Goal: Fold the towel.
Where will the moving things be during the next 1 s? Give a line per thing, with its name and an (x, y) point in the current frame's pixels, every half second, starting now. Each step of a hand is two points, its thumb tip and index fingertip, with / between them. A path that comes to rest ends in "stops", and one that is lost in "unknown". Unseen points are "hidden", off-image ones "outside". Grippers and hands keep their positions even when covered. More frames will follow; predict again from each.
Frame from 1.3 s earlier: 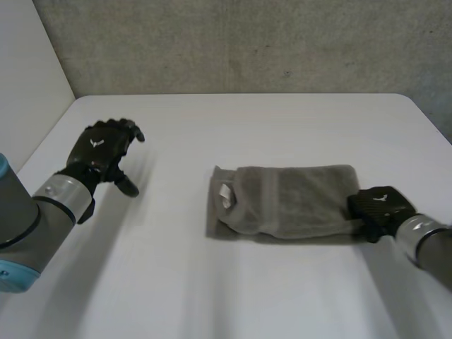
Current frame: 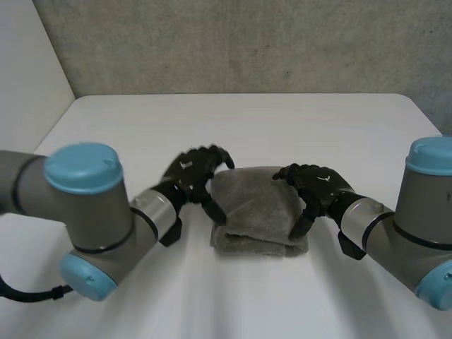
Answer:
left robot hand: (223, 222)/(232, 168) (228, 237)/(236, 184) (197, 184)/(203, 121)
right robot hand: (292, 238)/(273, 178) (287, 235)/(271, 174) (314, 183)/(306, 112)

